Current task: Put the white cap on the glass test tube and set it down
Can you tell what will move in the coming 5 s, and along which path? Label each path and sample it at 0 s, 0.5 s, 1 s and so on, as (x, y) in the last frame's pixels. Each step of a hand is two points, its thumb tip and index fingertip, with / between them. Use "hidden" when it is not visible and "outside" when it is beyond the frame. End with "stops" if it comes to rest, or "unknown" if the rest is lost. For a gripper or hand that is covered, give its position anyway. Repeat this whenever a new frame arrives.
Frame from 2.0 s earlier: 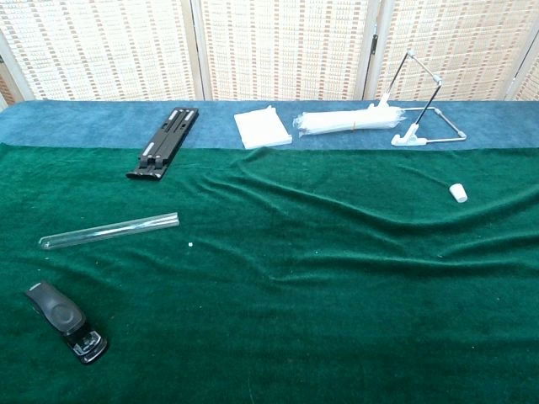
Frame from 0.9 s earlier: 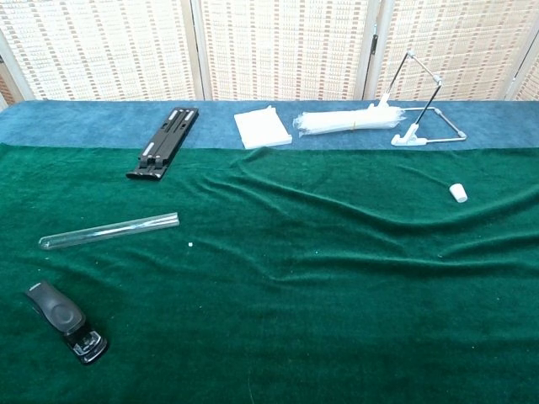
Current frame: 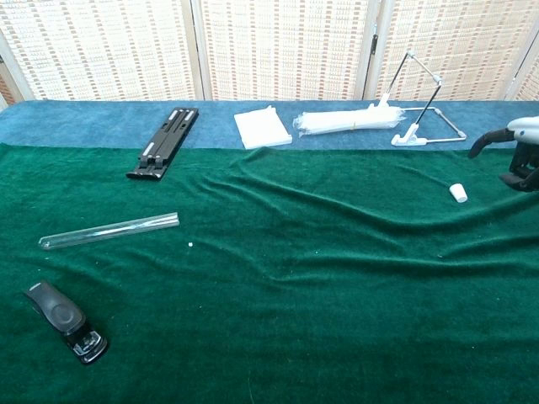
white cap: (458, 193) (458, 193) (459, 195) (466, 200) stops
right robot hand: (500, 177)/(470, 157) (484, 196)/(458, 180) (486, 203)/(459, 187) (499, 207)/(468, 192) (505, 199)/(473, 182) (496, 193)/(473, 151) (509, 196)/(478, 158) (489, 200)/(470, 179) (472, 205)/(459, 191) (472, 204)/(463, 194) (473, 199)/(464, 189)

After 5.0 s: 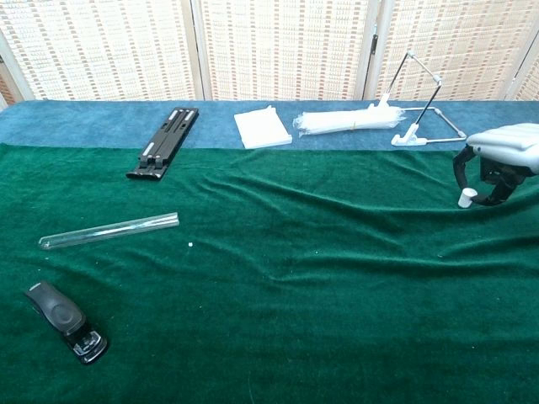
white cap: (467, 198) (499, 157) (537, 142) hidden hidden hidden hidden hidden (524, 128) (468, 109) (374, 93)
glass test tube: (110, 231) (110, 231) (110, 231) (110, 231) (111, 233) (112, 236) (112, 235) (115, 232) (131, 219) (176, 195) (222, 180)
left robot hand: outside outside (70, 188)/(84, 159) (118, 233)/(128, 208) (121, 242)/(129, 219) (123, 246)/(129, 226) (123, 241)/(126, 226) (125, 239)/(128, 224) (137, 226)/(140, 210) (175, 203)/(178, 187) (220, 189)/(222, 174)
right robot hand: (473, 199)/(464, 189) (497, 161)/(487, 150) outside outside outside outside outside outside (537, 127)/(526, 115) (484, 109)/(468, 95) (389, 92)/(372, 77)

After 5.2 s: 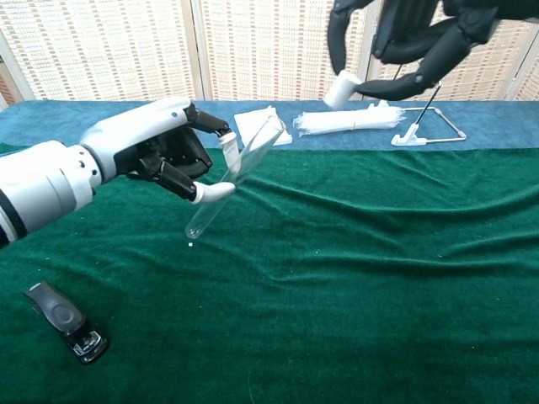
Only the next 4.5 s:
white cap: (342, 90) (305, 103) (295, 111) (290, 118) (286, 127) (279, 138) (248, 173) (222, 213) (221, 221) (221, 221)
glass test tube: (236, 177) (244, 181) (249, 185) (251, 187) (250, 188) (242, 190) (198, 191) (162, 204) (159, 221) (158, 225)
left robot hand: (233, 187)/(235, 172) (241, 192)/(242, 176) (246, 195)/(247, 179) (249, 196)/(251, 181) (248, 196)/(250, 181) (241, 198)/(242, 183) (197, 199)/(198, 183) (165, 210)/(167, 196) (165, 208)/(181, 181) (71, 157)/(92, 120)
right robot hand: (357, 88)/(339, 72) (319, 101)/(302, 87) (308, 109)/(291, 95) (303, 116)/(286, 102) (298, 125)/(282, 111) (300, 130)/(258, 83) (362, 107)/(301, 29) (458, 95)/(407, 17) (519, 114)/(476, 39) outside

